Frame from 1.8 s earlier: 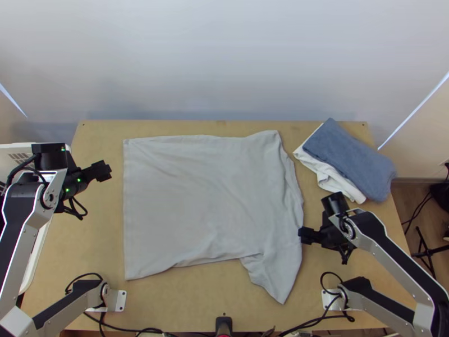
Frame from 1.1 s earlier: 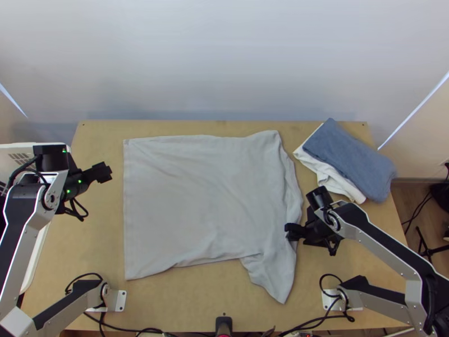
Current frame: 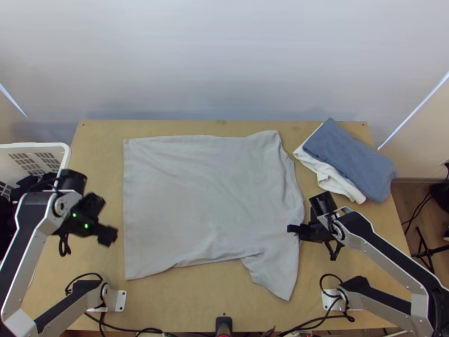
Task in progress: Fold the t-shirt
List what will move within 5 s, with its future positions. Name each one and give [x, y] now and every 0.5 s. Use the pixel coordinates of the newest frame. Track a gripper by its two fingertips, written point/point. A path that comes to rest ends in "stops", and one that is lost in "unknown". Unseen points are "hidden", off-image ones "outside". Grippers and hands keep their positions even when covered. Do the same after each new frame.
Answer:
light grey t-shirt: [214, 204] [214, 203] [215, 203] [215, 203] [215, 203] [216, 201] [216, 178] [214, 129] [211, 79] [206, 109] [198, 191]
robot's left gripper: [91, 231]/[114, 241] [114, 255]/[126, 274] [122, 262]/[127, 277] [122, 265]/[127, 288] [123, 263]/[127, 286] [133, 266]/[133, 266] [130, 214]/[130, 214] [110, 159]/[110, 159] [53, 51]/[53, 51] outside outside
robot's right gripper: [300, 236]/[300, 236] [301, 236]/[301, 236] [302, 234]/[303, 234] [303, 234]/[304, 234] [305, 234]/[305, 234] [305, 232]/[305, 232] [309, 196]/[309, 196] [322, 124]/[322, 124] [349, 24]/[349, 24] outside [448, 121]/[448, 121]

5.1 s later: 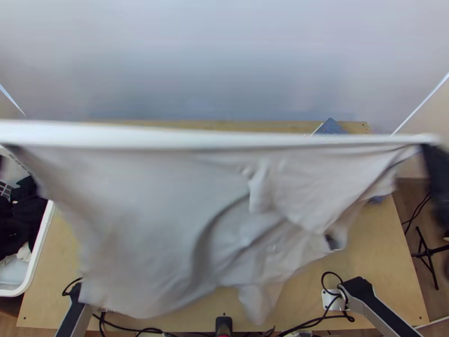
light grey t-shirt: [196, 207] [196, 243] [198, 234] [200, 215] [200, 205] [201, 208] [201, 211] stops
robot's left gripper: outside [90, 185]/[90, 185] [102, 159]/[102, 158] [111, 145]/[111, 145] [117, 140]/[117, 140] [120, 154]/[120, 154] [119, 167]/[119, 167] [117, 179]/[128, 176] [106, 177]/[128, 173] stops
robot's right gripper: [414, 135]/[414, 135] [300, 182]/[300, 182] [289, 168]/[289, 168] [287, 146]/[287, 146] [290, 139]/[290, 139] [289, 159]/[289, 159] [288, 171]/[288, 171] [277, 177]/[297, 181] [287, 180]/[313, 186] [302, 215]/[327, 222] [284, 242]/[307, 248]

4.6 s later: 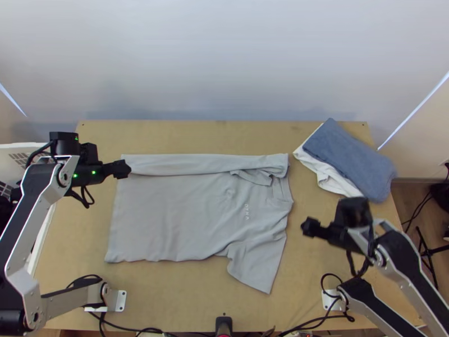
robot's left gripper: [109, 175]/[132, 170] [107, 178]/[130, 173] [101, 183]/[124, 177] [99, 185]/[121, 178] [99, 184]/[121, 177] [99, 185]/[121, 177] [97, 199]/[120, 198] [91, 244]/[107, 255] [101, 257]/[113, 268] [108, 262]/[108, 262] [114, 244]/[114, 244]
robot's right gripper: [299, 225]/[323, 233] [281, 243]/[304, 249] [274, 243]/[294, 247] [281, 245]/[286, 246] [281, 246]/[287, 247] [281, 251]/[286, 251] [278, 253]/[279, 253] [278, 252]/[278, 252] [279, 251]/[279, 251] [279, 249]/[279, 249] [277, 240]/[277, 240]

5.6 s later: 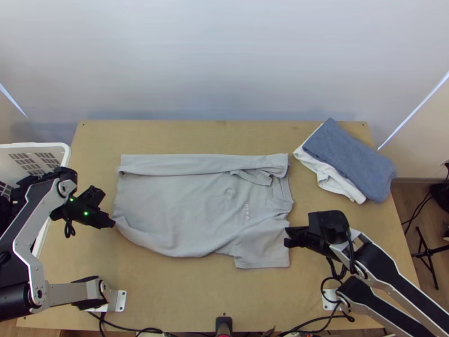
light grey t-shirt: [206, 206] [206, 199] [205, 190] [204, 183] [204, 180] [203, 178] [203, 178] [203, 178] [203, 178] [203, 178] [185, 177]
robot's left gripper: [111, 226]/[111, 226] [105, 222]/[105, 222] [105, 199]/[105, 199] [107, 183]/[107, 183] [114, 171]/[114, 171] [115, 165]/[115, 165] [112, 165]/[129, 161] [103, 176]/[119, 170] [111, 177]/[125, 172] [123, 173]/[136, 169] [141, 175]/[142, 174]
robot's right gripper: [285, 229]/[285, 229] [292, 224]/[292, 224] [293, 204]/[293, 204] [294, 183]/[294, 183] [288, 167]/[288, 167] [284, 157]/[284, 157] [279, 143]/[288, 144] [283, 121]/[304, 125] [282, 121]/[303, 126] [283, 121]/[303, 126] [289, 118]/[309, 124]

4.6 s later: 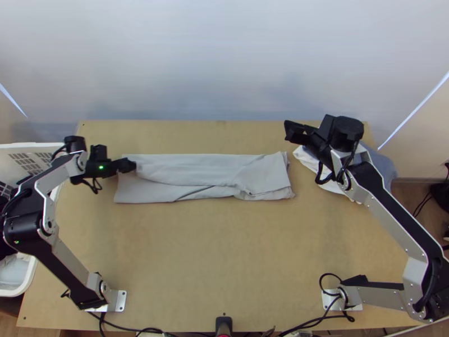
light grey t-shirt: [203, 178] [181, 177] [158, 177] [162, 173] [192, 171] [196, 173] stops
robot's left gripper: [127, 173]/[141, 169] [135, 175]/[137, 174] [85, 176]/[87, 175] [120, 151]/[122, 150] [179, 143]/[181, 143] [214, 157]/[231, 159] [219, 130]/[239, 128] [151, 113]/[174, 111] [102, 113]/[129, 109] [87, 118]/[116, 113] [85, 119]/[113, 115]
robot's right gripper: [283, 120]/[304, 126] [291, 118]/[311, 125] [293, 121]/[313, 128] [300, 125]/[319, 132] [309, 134]/[329, 141] [316, 143]/[336, 151] [295, 153]/[315, 161] [253, 160]/[264, 174] [236, 168]/[250, 174] [232, 164]/[245, 169] [215, 166]/[229, 172]

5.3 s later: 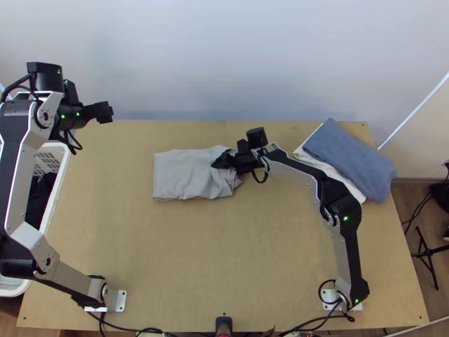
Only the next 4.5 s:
light grey t-shirt: [196, 174] [242, 152] [287, 130] [325, 114] [336, 124] [346, 134] [346, 150] [345, 150] [347, 152] [349, 156]
robot's left gripper: [81, 120]/[109, 115] [76, 123]/[105, 118] [78, 124]/[106, 119] [81, 125]/[108, 119] [82, 123]/[110, 118] [81, 124]/[109, 119] [86, 125]/[113, 120] [86, 123]/[112, 118] [80, 120]/[107, 115] [73, 119]/[100, 113]
robot's right gripper: [210, 165]/[220, 169] [232, 138]/[233, 139] [286, 100]/[287, 102] [333, 100]/[333, 102] [341, 113]/[341, 115] [363, 125]/[364, 127] [392, 159]/[406, 173] [389, 143]/[419, 149] [352, 137]/[375, 144] [360, 151]/[382, 161]

